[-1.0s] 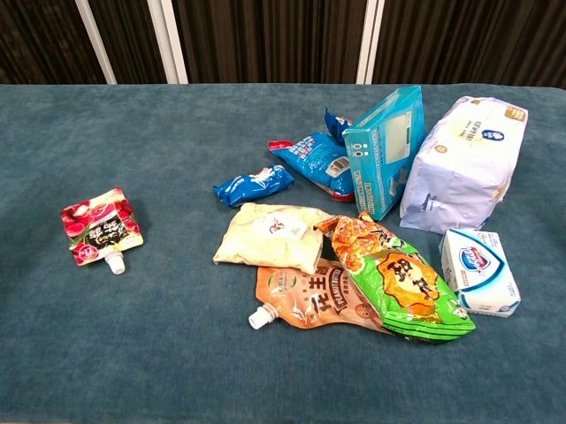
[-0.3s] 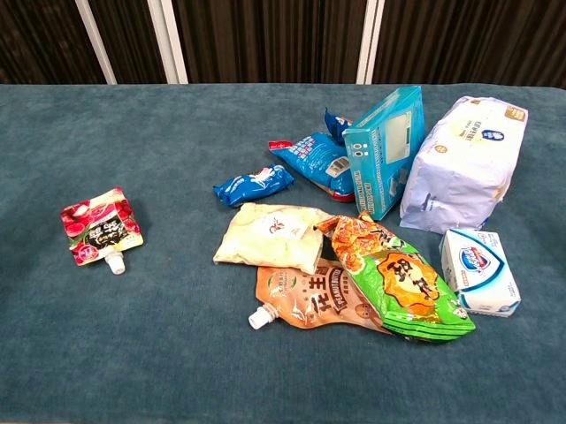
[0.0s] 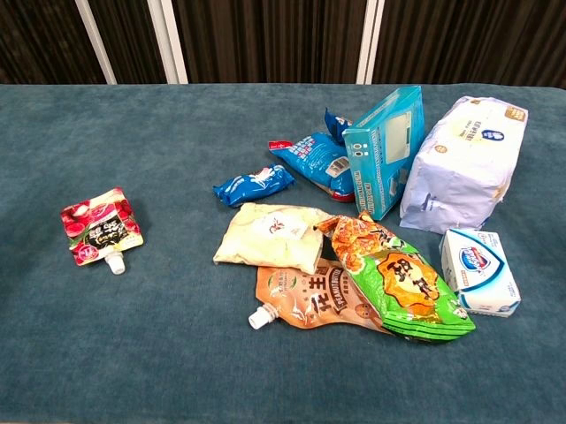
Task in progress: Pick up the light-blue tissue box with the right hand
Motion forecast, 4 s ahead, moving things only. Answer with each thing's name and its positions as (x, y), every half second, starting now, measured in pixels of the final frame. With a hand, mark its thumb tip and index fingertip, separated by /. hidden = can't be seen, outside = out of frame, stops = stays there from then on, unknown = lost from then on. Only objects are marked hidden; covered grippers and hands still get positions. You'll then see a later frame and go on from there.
light-blue tissue box: (385, 152) (385, 152) (385, 152) (385, 152) (385, 152) (385, 152) (381, 150) (377, 114) (366, 38)
right robot hand: outside outside outside (504, 149)/(438, 48) (409, 137)/(344, 61) (394, 154)/(350, 124) (377, 145)/(348, 124) (374, 110)/(350, 86) (383, 28)/(358, 4)

